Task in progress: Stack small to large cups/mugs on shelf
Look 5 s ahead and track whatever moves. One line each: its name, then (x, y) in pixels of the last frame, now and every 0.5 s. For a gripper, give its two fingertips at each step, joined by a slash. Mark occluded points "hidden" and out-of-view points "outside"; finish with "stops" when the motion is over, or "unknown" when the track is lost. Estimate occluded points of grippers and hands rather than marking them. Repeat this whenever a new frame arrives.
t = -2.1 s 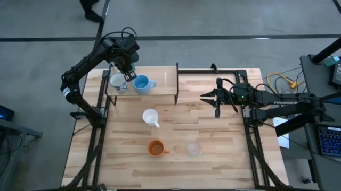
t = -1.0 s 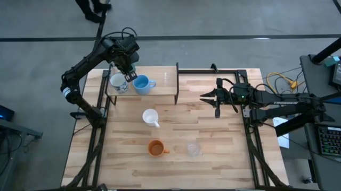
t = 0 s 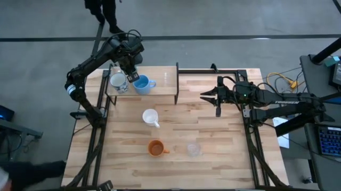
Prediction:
robot's left gripper: (132, 71)/(132, 71) (132, 71)/(132, 71) (132, 71)/(132, 71) (132, 72)/(132, 72) (132, 70)/(133, 73) (131, 67)/(132, 70) (131, 66)/(132, 68) (131, 64)/(131, 64) (132, 64)/(132, 64) (131, 66)/(131, 66) (129, 66)/(129, 66)

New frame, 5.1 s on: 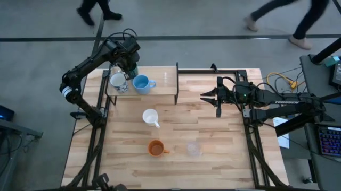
robot's left gripper: (128, 66)/(128, 66) (125, 66)/(125, 66) (123, 65)/(123, 65) (123, 65)/(123, 65) (129, 62)/(129, 62) (139, 63)/(139, 63) (137, 64)/(137, 64) (135, 65)/(135, 65) (136, 65)/(136, 65) (134, 50)/(134, 50) (135, 54)/(135, 54)

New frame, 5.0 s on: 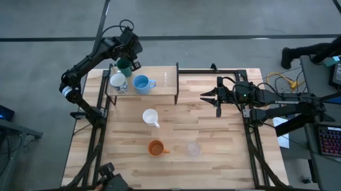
robot's left gripper: (135, 54)/(135, 54) (134, 59)/(134, 59) (138, 55)/(138, 55) (145, 68)/(145, 68) (148, 96)/(148, 96) (142, 130)/(142, 130) (133, 129)/(133, 129) (128, 126)/(128, 126) (125, 125)/(125, 125) (124, 124)/(124, 124) (122, 123)/(122, 123)
robot's right gripper: (200, 98)/(200, 95) (200, 98)/(200, 95) (200, 98)/(200, 95) (197, 104)/(197, 101) (189, 118)/(189, 115) (186, 133)/(185, 131) (170, 132)/(170, 130) (159, 130)/(159, 128) (151, 131)/(151, 127) (147, 128)/(147, 120) (148, 127)/(148, 120)

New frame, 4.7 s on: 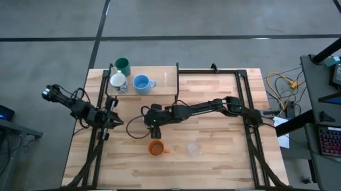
plain white mug: hidden hidden hidden hidden hidden hidden (164, 91) (165, 76) (166, 62) (164, 63) (162, 64)
robot's right gripper: (147, 127)/(148, 120) (148, 127)/(148, 120) (148, 124)/(148, 122) (148, 123)/(148, 123) (149, 123)/(149, 123) (156, 119)/(156, 119) (163, 98)/(163, 98) (166, 79)/(166, 79) (165, 68)/(165, 68) (159, 68)/(159, 67) (158, 70)/(158, 70)

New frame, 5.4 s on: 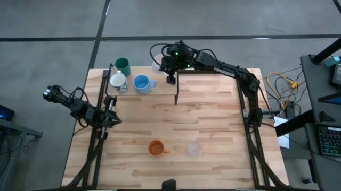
plain white mug: (160, 64) (161, 65) (161, 65) (161, 65) (161, 65) (162, 67) (162, 67) (162, 68) (162, 69) stops

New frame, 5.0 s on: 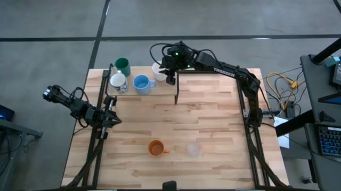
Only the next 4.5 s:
robot's left gripper: (122, 123)/(122, 123) (122, 123)/(122, 123) (129, 109)/(129, 109) (146, 102)/(146, 102) (163, 90)/(163, 90) (165, 78)/(165, 78) (160, 66)/(160, 66) (161, 67)/(161, 67) (157, 64)/(157, 64) (154, 64)/(154, 64)
robot's right gripper: (159, 72)/(159, 69) (163, 81)/(163, 80) (179, 94)/(178, 93) (191, 98)/(191, 97) (199, 102)/(199, 101) stops

